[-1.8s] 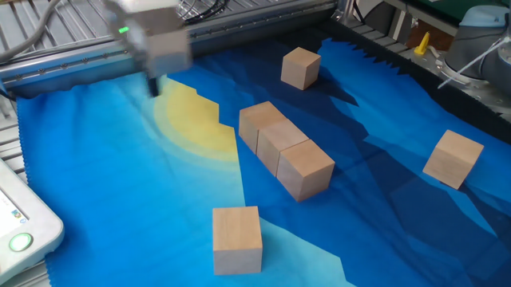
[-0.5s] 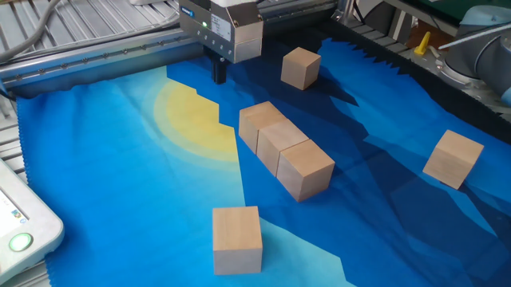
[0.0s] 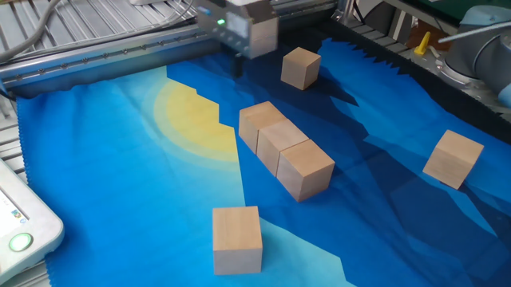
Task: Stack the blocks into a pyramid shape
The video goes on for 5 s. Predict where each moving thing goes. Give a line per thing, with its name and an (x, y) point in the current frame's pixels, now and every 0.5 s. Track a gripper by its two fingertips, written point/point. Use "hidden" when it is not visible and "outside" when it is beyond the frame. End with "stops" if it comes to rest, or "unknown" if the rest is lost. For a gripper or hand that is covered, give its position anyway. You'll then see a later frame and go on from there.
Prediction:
gripper: (235, 75)/(233, 73) (271, 61)/(255, 54) (291, 57)/(265, 50) (304, 62)/(270, 53) (316, 68)/(283, 59) (317, 67)/(289, 58) (317, 64)/(292, 56) (313, 63)/(293, 56) (306, 61)/(297, 57) (304, 59)/(302, 58) (302, 47)/(300, 46)

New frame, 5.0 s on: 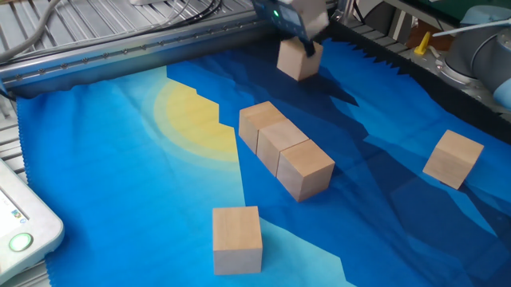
wooden cube: (300, 58) (288, 59) (275, 60) (255, 57) (233, 53) (225, 55) (239, 66) (263, 78) (281, 85) (275, 92) (270, 101)
gripper: (303, 49)/(301, 48) (290, 33)/(287, 32) (277, 41)/(275, 40) (269, 43)/(267, 42) (238, 40)/(236, 38) (227, 40)/(225, 38) (235, 50)/(233, 48) (263, 62)/(261, 60) (286, 68)/(283, 66) (283, 72)/(280, 70) (273, 83)/(271, 81)

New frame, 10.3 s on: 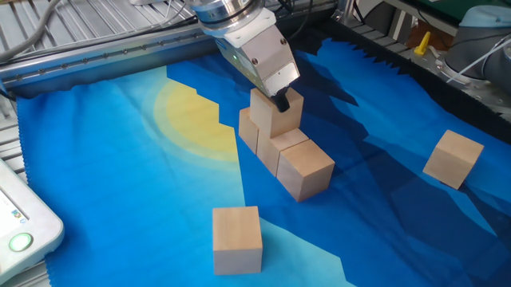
gripper: (278, 97)/(276, 95) (280, 98)/(277, 96) (278, 99)/(276, 97) (283, 100)/(275, 94) (286, 99)/(278, 94) (286, 100)/(275, 92) (284, 104)/(270, 93) (284, 104)/(269, 94) (288, 108)/(265, 94) (288, 107)/(265, 93) (289, 102)/(266, 88)

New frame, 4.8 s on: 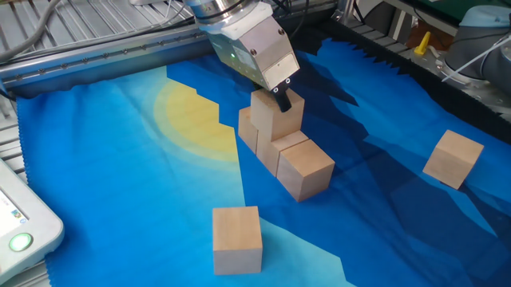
gripper: (289, 105)/(266, 91) (289, 97)/(265, 83) (290, 76)/(266, 65) (249, 49)/(247, 47) (234, 31)/(232, 29) (259, 42)/(256, 40) (275, 55)/(272, 53) (266, 45)/(262, 42) (267, 43)/(263, 41) (326, 77)/(321, 75) (455, 115)/(450, 113)

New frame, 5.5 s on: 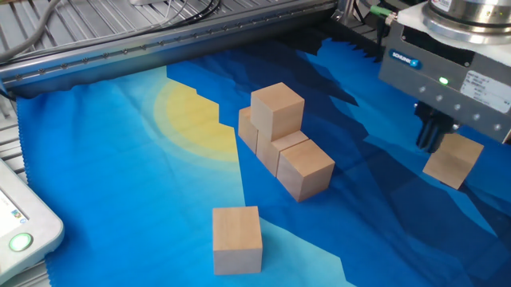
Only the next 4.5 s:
gripper: (434, 139)/(429, 136) (419, 143)/(414, 139) (430, 123)/(425, 120) (429, 115)/(424, 112) (434, 119)/(429, 117) (431, 104)/(427, 101) (454, 73)/(449, 71) (450, 110)/(445, 108) (463, 148)/(436, 133) (497, 166)/(424, 133)

